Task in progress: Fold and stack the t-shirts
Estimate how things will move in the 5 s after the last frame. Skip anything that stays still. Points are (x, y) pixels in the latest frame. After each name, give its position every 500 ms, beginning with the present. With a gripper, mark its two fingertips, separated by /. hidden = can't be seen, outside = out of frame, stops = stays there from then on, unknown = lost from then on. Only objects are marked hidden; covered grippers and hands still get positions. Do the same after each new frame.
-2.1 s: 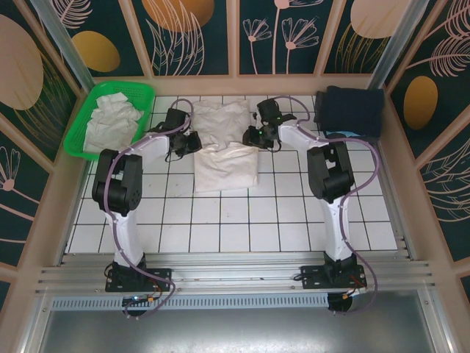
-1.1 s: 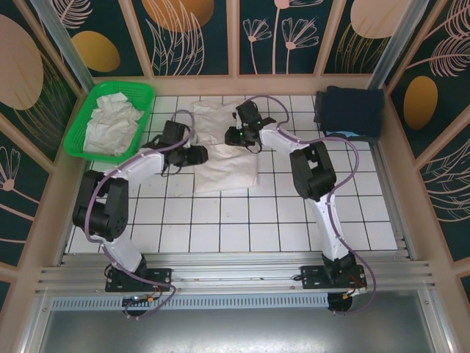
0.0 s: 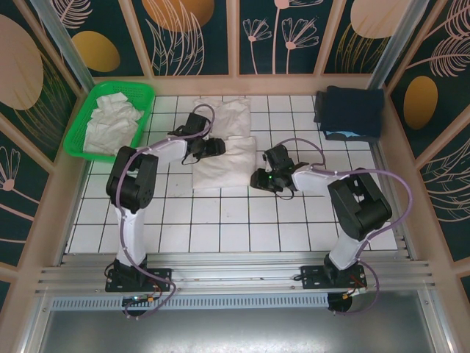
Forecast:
robot's left gripper: (210, 152)/(222, 149) (209, 175)/(220, 174) (209, 175)/(220, 173) (209, 174)/(220, 173) (210, 174)/(220, 172) (206, 173)/(216, 172) (204, 172)/(214, 171) (191, 169)/(207, 166) (190, 184)/(201, 181) (194, 182)/(198, 181) (188, 179)/(200, 175)
robot's right gripper: (253, 183)/(260, 184) (248, 180)/(254, 181) (254, 181)/(259, 182) (251, 182)/(257, 184) (251, 182)/(253, 182) (258, 182)/(258, 182) (265, 182)/(272, 181) (236, 174)/(248, 175) (239, 184)/(252, 186) (242, 185)/(249, 186) (246, 185)/(247, 185)

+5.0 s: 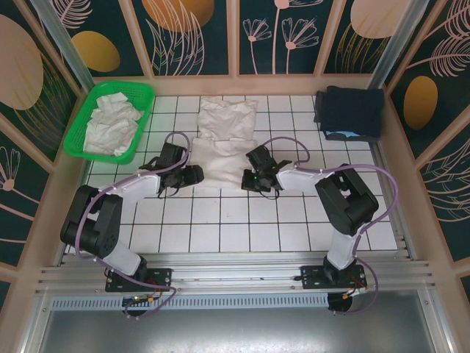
white t-shirt: (225, 144) (226, 145) (226, 145) (228, 149) (227, 148) (226, 146) (227, 144) (231, 139) (231, 140) (236, 144) (243, 151)
robot's left gripper: (188, 178)/(200, 175) (185, 186)/(197, 182) (195, 187)/(198, 186) (200, 182)/(200, 182) (201, 173)/(201, 173) (195, 143)/(195, 143) (198, 120)/(198, 120) (194, 111)/(203, 106) (204, 124)/(213, 121) (207, 149)/(215, 147) (221, 169)/(231, 166)
robot's right gripper: (246, 185)/(247, 185) (250, 185)/(250, 185) (251, 185)/(251, 185) (252, 183)/(252, 183) (252, 178)/(252, 178) (249, 152)/(249, 152) (255, 124)/(255, 124) (255, 118)/(259, 120) (251, 119)/(258, 121) (254, 123)/(259, 125) (262, 140)/(271, 142)

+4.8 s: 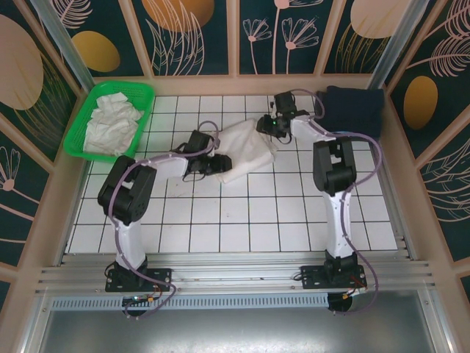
white t-shirt: (242, 150) (244, 153) (246, 157) (250, 164) (256, 171) (261, 172) (264, 163) (264, 158) (259, 155) (256, 153) (254, 153)
robot's left gripper: (221, 168)/(229, 165) (221, 125)/(231, 122) (213, 147)/(221, 145) (224, 185)/(231, 184) (224, 158)/(234, 156) (230, 162)/(235, 161) (221, 177)/(227, 175) (223, 130)/(235, 128) (227, 152)/(237, 151) (236, 181)/(246, 180) (236, 129)/(250, 131)
robot's right gripper: (260, 128)/(267, 130) (259, 154)/(266, 156) (272, 155)/(278, 158) (252, 137)/(258, 138) (240, 153)/(250, 154) (265, 161)/(275, 165) (261, 134)/(272, 135) (265, 156)/(280, 159) (272, 155)/(285, 161) (262, 123)/(275, 127) (276, 163)/(289, 172)

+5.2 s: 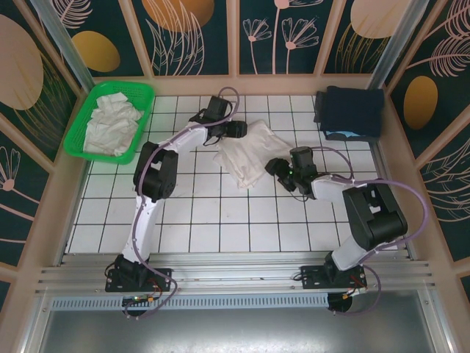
white t-shirt: (253, 153) (254, 155) (257, 153) (256, 152) (260, 151) (284, 138) (311, 121) (329, 110) (347, 107) (355, 107) (354, 107)
robot's left gripper: (231, 128)/(244, 129) (226, 150)/(237, 150) (224, 158)/(235, 158) (225, 159)/(236, 159) (225, 162)/(237, 161) (224, 156)/(236, 157) (222, 154)/(234, 155) stops
robot's right gripper: (268, 168)/(279, 178) (264, 147)/(273, 155) (274, 157)/(286, 164) (271, 155)/(279, 160) (269, 151)/(270, 152) (301, 133)/(302, 133) (322, 104)/(323, 104) (338, 90)/(340, 90) (369, 93)/(371, 93) (372, 101)/(380, 104) (360, 97)/(378, 103)

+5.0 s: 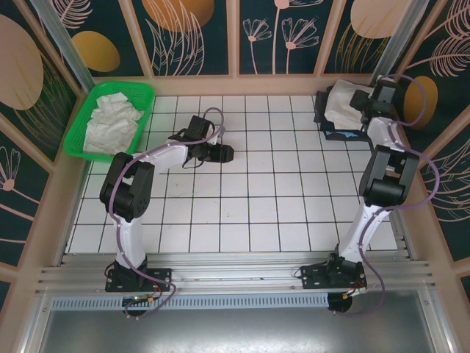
white t-shirt: (354, 107) (356, 108) (356, 107) (354, 111) (353, 113) stops
robot's left gripper: (220, 155)/(231, 156) (218, 156)/(230, 157) (218, 157)/(229, 157) (218, 157)/(229, 157) (218, 156)/(230, 157) (218, 156)/(229, 157) (217, 156)/(229, 157) (215, 155)/(228, 156) (199, 140)/(221, 142) (154, 141)/(182, 141) (122, 166)/(149, 158)
robot's right gripper: (359, 97)/(378, 103) (321, 96)/(339, 98) (329, 109)/(335, 109) (330, 116)/(331, 116) (326, 113)/(337, 114) (354, 86)/(366, 93) (343, 99)/(361, 110) (331, 100)/(353, 106) (336, 104)/(361, 111) (312, 143)/(337, 148) (328, 163)/(353, 172)

